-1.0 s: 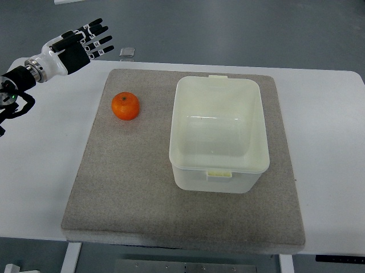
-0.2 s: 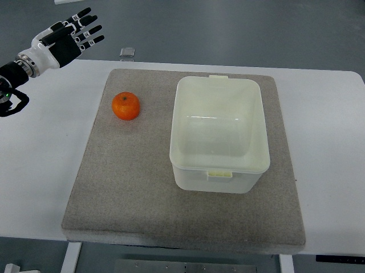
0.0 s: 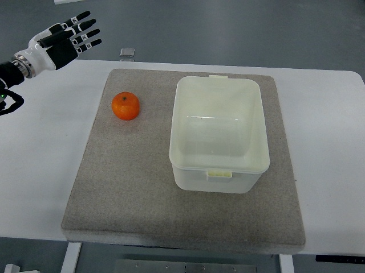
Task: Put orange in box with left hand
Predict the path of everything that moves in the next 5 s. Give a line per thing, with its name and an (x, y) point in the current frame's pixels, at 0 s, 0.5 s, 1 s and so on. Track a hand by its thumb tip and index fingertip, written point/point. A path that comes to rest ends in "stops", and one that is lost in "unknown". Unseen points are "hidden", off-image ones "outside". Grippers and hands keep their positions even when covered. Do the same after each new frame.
orange: (125, 106) (125, 106) (125, 106) (125, 106) (126, 106) (127, 101) (146, 86) (189, 90) (204, 112) (207, 127) (208, 164)
black and white robot hand: (72, 32)/(90, 13) (94, 69)/(109, 40) (113, 103)/(127, 65) (118, 113)/(139, 79) (121, 120)/(143, 93) (123, 116)/(141, 94) (141, 102)/(164, 79) (179, 108)/(211, 85) (193, 129)/(226, 108) (195, 133)/(231, 111) (199, 121)/(238, 83)

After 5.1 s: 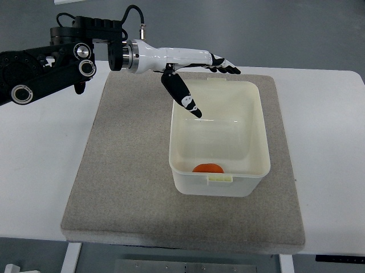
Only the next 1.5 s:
black and white robot hand: (201, 117)/(240, 73) (163, 48)/(173, 18) (107, 52)/(121, 22) (81, 50)/(102, 27)

